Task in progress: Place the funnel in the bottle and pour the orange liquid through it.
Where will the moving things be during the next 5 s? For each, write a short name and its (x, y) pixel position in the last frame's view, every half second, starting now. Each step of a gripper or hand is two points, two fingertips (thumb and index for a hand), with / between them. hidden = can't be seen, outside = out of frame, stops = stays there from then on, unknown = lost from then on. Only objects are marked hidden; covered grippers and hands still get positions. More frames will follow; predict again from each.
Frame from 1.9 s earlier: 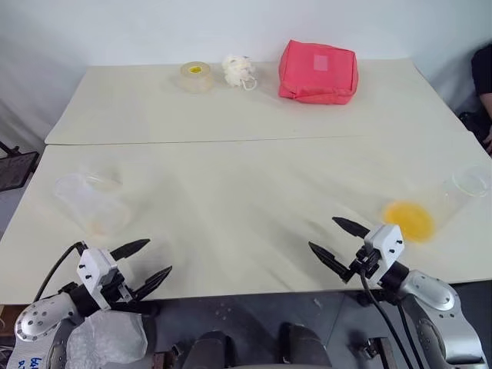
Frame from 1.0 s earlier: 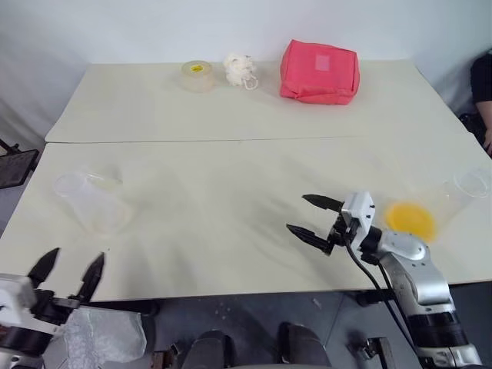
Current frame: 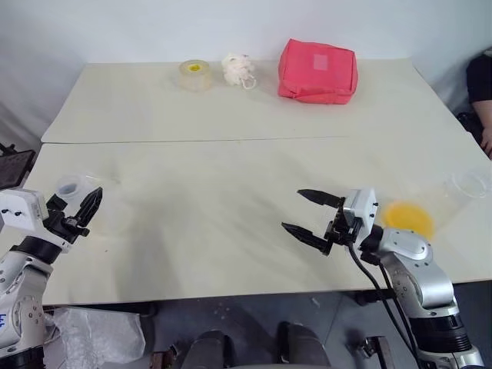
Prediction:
small translucent conical bottle: (94, 206) (175, 189) (247, 177) (257, 187) (256, 187) (254, 187) (258, 186) (258, 186) (251, 187) (250, 187) (255, 186)
clear plastic funnel: (98, 178) (99, 176) (98, 175) (102, 173) (101, 173) (100, 174) (104, 172) (103, 171) (95, 175) (94, 175) (171, 150)
large clear plastic flask: (434, 204) (437, 206) (438, 206) (442, 208) (442, 208) (441, 207) (444, 209) (444, 209) (437, 205) (436, 204) (440, 207)
left gripper: (71, 187)/(101, 187) (167, 166)/(188, 177) (251, 153)/(262, 172) (266, 162)/(278, 192) (254, 166)/(261, 197) (178, 170)/(193, 195) (88, 199)/(118, 211) (56, 177)/(90, 181) (89, 174)/(110, 176) (107, 175)/(113, 177) (181, 151)/(183, 155)
right gripper: (281, 223)/(297, 191) (290, 226)/(308, 194) (299, 232)/(319, 201) (307, 234)/(330, 205) (307, 235)/(331, 204) (312, 233)/(330, 199) (307, 228)/(320, 194) (304, 228)/(319, 193) (316, 231)/(334, 197) (318, 229)/(337, 195) (317, 225)/(336, 190)

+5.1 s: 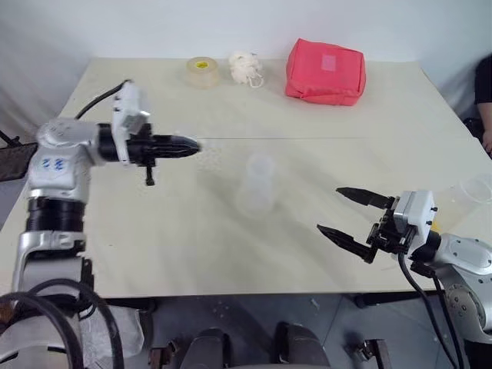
clear plastic funnel: (191, 144) (235, 125) (245, 141) (246, 149) (245, 148) (247, 158) (234, 169) (230, 169) stops
left gripper: (199, 145)/(201, 149) (243, 131)/(243, 136) (252, 147)/(250, 153) (257, 150)/(251, 162) (268, 133)/(249, 171) (264, 126)/(251, 167) (223, 121)/(221, 159) (200, 147)/(206, 179) (190, 155)/(201, 185) (199, 152)/(210, 181) (215, 158)/(223, 184)
right gripper: (317, 224)/(336, 189) (313, 229)/(336, 196) (313, 230)/(338, 199) (311, 233)/(338, 202) (313, 234)/(341, 203) (321, 229)/(348, 198) (327, 231)/(354, 198) (334, 229)/(357, 194) (333, 229)/(357, 194) (332, 233)/(356, 198) (330, 239)/(356, 205)

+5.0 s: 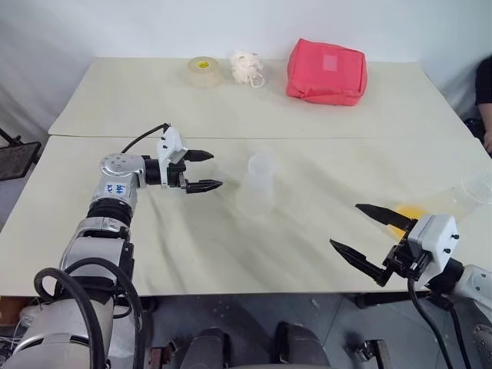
clear plastic funnel: (227, 169) (222, 172) (202, 152) (226, 129) (245, 138) (252, 153) (256, 159) stops
left gripper: (214, 156)/(223, 184) (219, 174)/(222, 181) (201, 154)/(202, 156) (227, 131)/(227, 134) (245, 142)/(244, 146) (247, 157)/(245, 162) (268, 143)/(248, 172) (237, 121)/(228, 164) (217, 176)/(217, 209) (225, 184)/(225, 218) (227, 189)/(227, 222)
right gripper: (330, 239)/(355, 205) (337, 235)/(366, 202) (334, 227)/(361, 192) (316, 225)/(336, 187) (313, 226)/(335, 189) (314, 227)/(337, 191) (313, 226)/(337, 191) (344, 224)/(377, 192) (411, 221)/(460, 209) (444, 214)/(490, 213) (443, 195)/(490, 196)

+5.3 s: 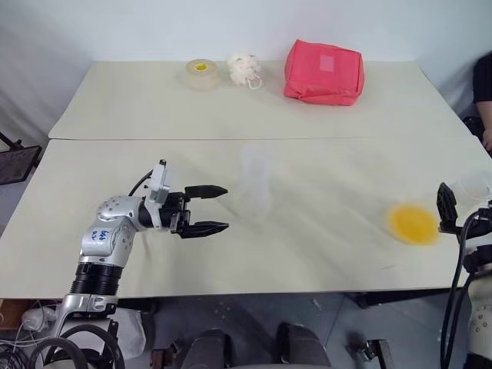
large clear plastic flask: (440, 207) (430, 184) (366, 136) (329, 114) (307, 104) (298, 94) (297, 89) (294, 86) (291, 83) (287, 81) (283, 82)
left gripper: (228, 191)/(229, 225) (226, 183)/(227, 218) (218, 166)/(221, 200) (214, 161)/(216, 196) (210, 162)/(212, 197) (209, 162)/(211, 198) stops
right gripper: (443, 182)/(490, 184) (429, 156)/(468, 158) (348, 117)/(387, 99) (301, 107)/(326, 99) (272, 108)/(278, 124) (257, 109)/(258, 133) (254, 108)/(258, 133) (252, 109)/(258, 133) (250, 110)/(257, 134) (247, 112)/(255, 135) (244, 115)/(253, 136)
human hand: (483, 145)/(490, 155) (483, 144)/(489, 153) (480, 141)/(487, 151) (477, 139)/(485, 149) (473, 137)/(482, 147) stops

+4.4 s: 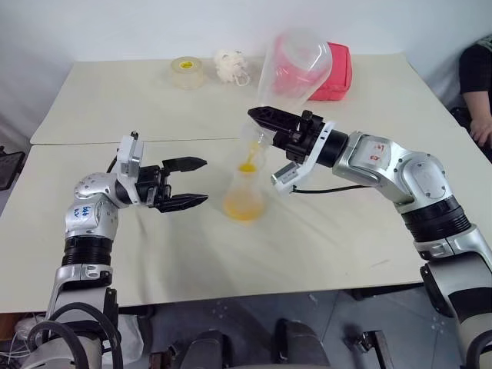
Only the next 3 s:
large clear plastic flask: (288, 81) (284, 82) (298, 100) (324, 130) (351, 159) stops
left gripper: (207, 162)/(208, 197) (207, 161)/(208, 195) (207, 158)/(210, 190) (207, 154)/(212, 182) (206, 151)/(214, 175) (204, 157)/(211, 183) (203, 159)/(208, 187)
right gripper: (248, 111)/(255, 135) (245, 115)/(253, 136) (267, 119)/(282, 135) (305, 125)/(331, 133) (344, 131)/(380, 130) (358, 112)/(401, 108) (371, 94)/(412, 88)

